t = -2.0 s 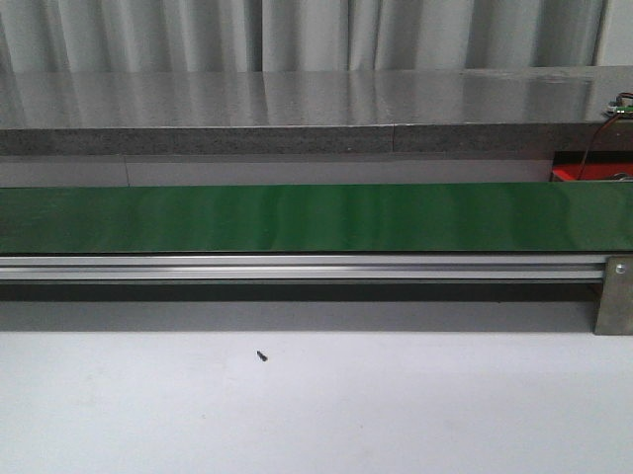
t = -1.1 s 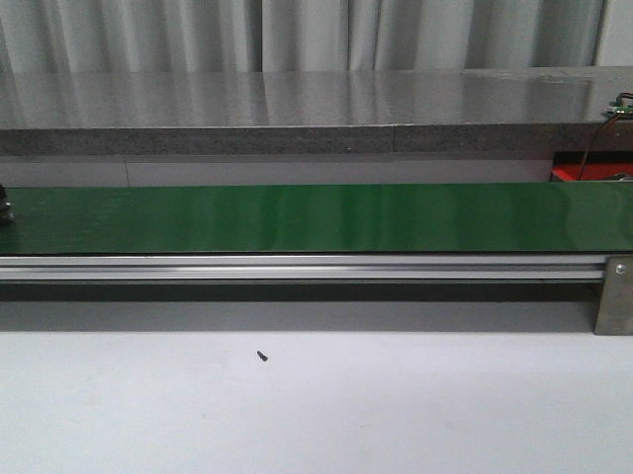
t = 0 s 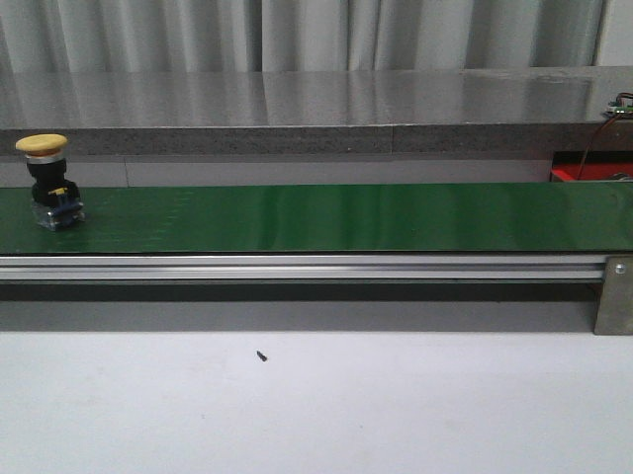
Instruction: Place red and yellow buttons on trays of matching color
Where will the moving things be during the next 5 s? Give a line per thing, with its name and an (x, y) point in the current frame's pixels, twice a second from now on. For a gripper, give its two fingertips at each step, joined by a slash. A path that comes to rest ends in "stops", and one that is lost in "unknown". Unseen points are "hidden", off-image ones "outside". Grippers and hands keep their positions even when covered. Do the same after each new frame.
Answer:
yellow mushroom push button: (51, 182) (87, 182) (127, 182) (164, 182) (201, 182) (237, 181) (274, 181) (312, 181) (351, 180) (389, 179) (428, 179)
yellow mushroom push button: hidden hidden hidden hidden hidden hidden hidden (1, 215) (13, 197) (37, 182) (72, 182)

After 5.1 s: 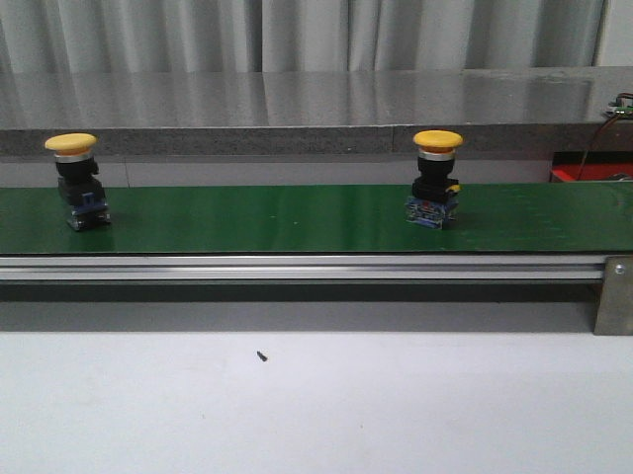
yellow mushroom push button: (435, 179) (475, 178) (517, 178) (560, 177) (592, 164) hidden hidden hidden hidden hidden hidden
yellow mushroom push button: (79, 182) (117, 182) (157, 181) (198, 181) (235, 181) (271, 180) (308, 180) (348, 180) (390, 179) (430, 179) (474, 179)
robot's right gripper: outside outside (587, 110)/outside (544, 164)/(589, 164) (573, 161)/(603, 160) outside outside outside outside (576, 142)/(624, 138) (491, 154)/(535, 148)

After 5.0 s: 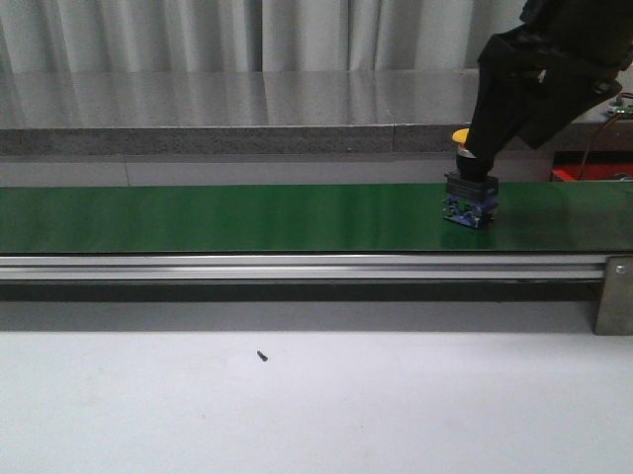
yellow mushroom push button: (474, 179) (515, 170) (556, 140) hidden hidden hidden hidden hidden hidden hidden hidden
robot's right gripper: (491, 154)/(535, 148) (483, 179)/(511, 175) (580, 118)/(609, 117) outside outside outside outside outside outside outside outside

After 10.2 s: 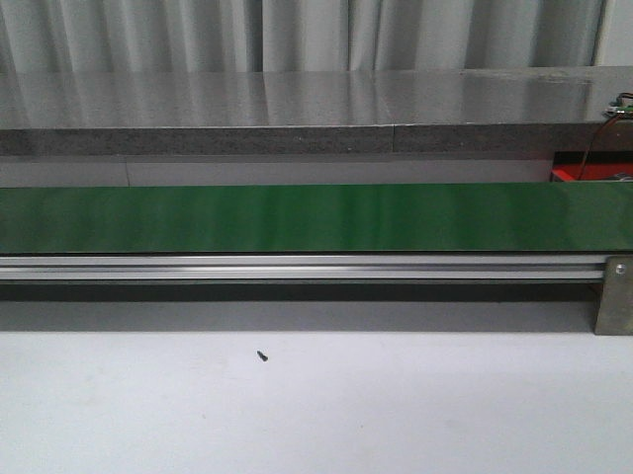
red mushroom push button: hidden hidden hidden hidden hidden (18, 183) (50, 182) (87, 182) (127, 181) (168, 181) (207, 180)

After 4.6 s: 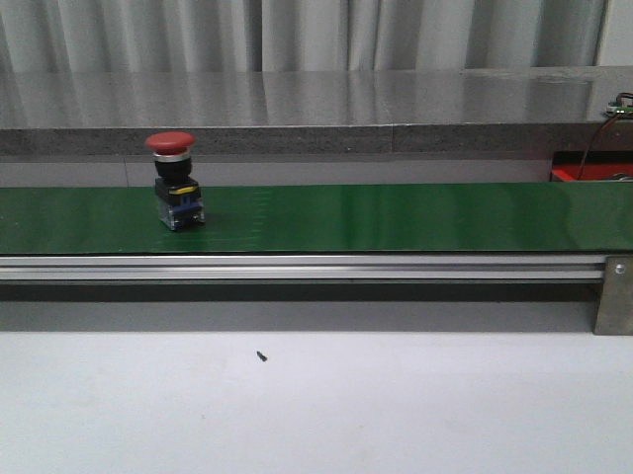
red mushroom push button: (176, 181) (214, 180) (252, 180) (291, 180) (329, 180) (371, 180) (412, 179) (452, 179) (493, 179) (536, 178) (579, 177)
red mushroom push button: hidden hidden hidden hidden (1, 214) (13, 196) (37, 182) (74, 181) (111, 181) (152, 180) (192, 180)
robot's right gripper: outside outside outside outside outside outside outside outside outside (611, 82)/outside (559, 131)/(607, 132)

